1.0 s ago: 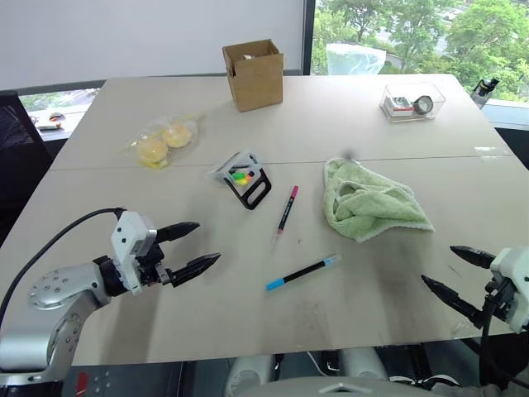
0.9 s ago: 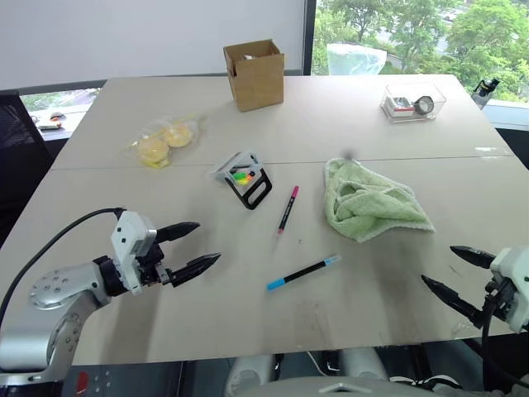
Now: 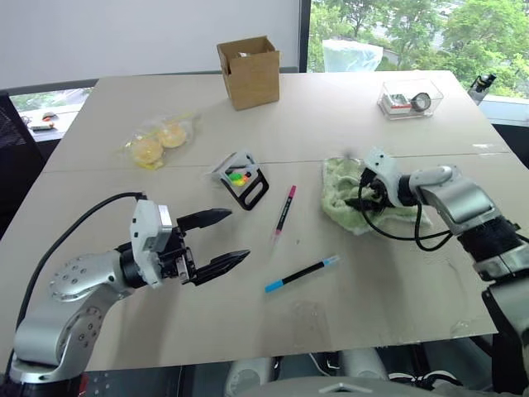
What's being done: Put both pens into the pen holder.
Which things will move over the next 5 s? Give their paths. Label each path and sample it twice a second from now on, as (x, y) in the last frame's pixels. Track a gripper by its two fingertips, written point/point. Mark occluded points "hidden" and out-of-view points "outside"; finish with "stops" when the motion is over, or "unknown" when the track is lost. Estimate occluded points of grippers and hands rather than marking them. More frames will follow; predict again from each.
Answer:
green towel: (370, 197) (451, 203) (459, 211) stops
blue and black pen: (304, 272) (304, 272) (304, 272) (304, 272) (304, 272) (301, 258) (334, 206) (298, 160) (272, 152) (263, 156) hidden
left gripper: (232, 212)/(250, 251) (247, 213)/(264, 253) (283, 221)/(294, 262) (298, 240)/(302, 275) (314, 242)/(316, 278) (309, 249)/(310, 263) (342, 198)/(344, 204) (310, 152)/(312, 158) (284, 142)/(287, 148) (275, 146)/(278, 151) (275, 155)/(289, 173)
right gripper: (349, 198)/(345, 203) (436, 196)/(433, 200) (452, 194)/(430, 222) (426, 229)/(409, 280) (419, 242)/(402, 292) (415, 244)/(396, 294) (408, 227)/(388, 274) (405, 204)/(385, 248) (398, 191)/(378, 237) (398, 187)/(377, 232) (403, 192)/(382, 238)

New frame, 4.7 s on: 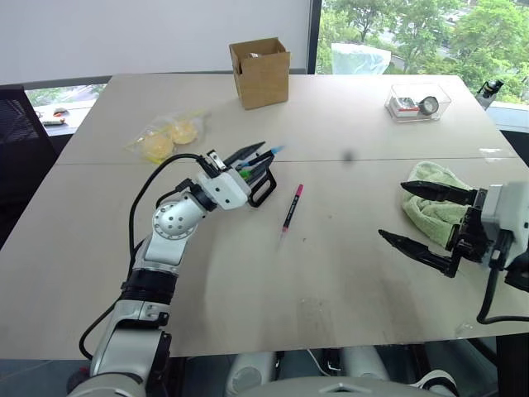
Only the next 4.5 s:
blue and black pen: (257, 160) hidden (246, 163) hidden hidden (246, 163) hidden (246, 163) hidden hidden
pink and black pen: (285, 216) (285, 216) (285, 216) (286, 213) (286, 211) (315, 178) (298, 156) (276, 149) (269, 152) (262, 155)
left gripper: (265, 141)/(274, 156) (281, 164)/(298, 185) (292, 193)/(316, 217) (288, 200)/(303, 213) (283, 207)/(290, 210) (320, 170)/(324, 176) (309, 150)/(311, 157) (286, 141)/(289, 147) (278, 144)/(282, 150) (271, 147)/(274, 153)
right gripper: (400, 184)/(378, 230) (405, 198)/(385, 243) (414, 207)/(396, 251) (418, 208)/(399, 252) (422, 208)/(402, 253) (422, 206)/(401, 250) (417, 196)/(397, 239) (414, 194)/(393, 236) (413, 180)/(390, 224) (411, 166)/(387, 213)

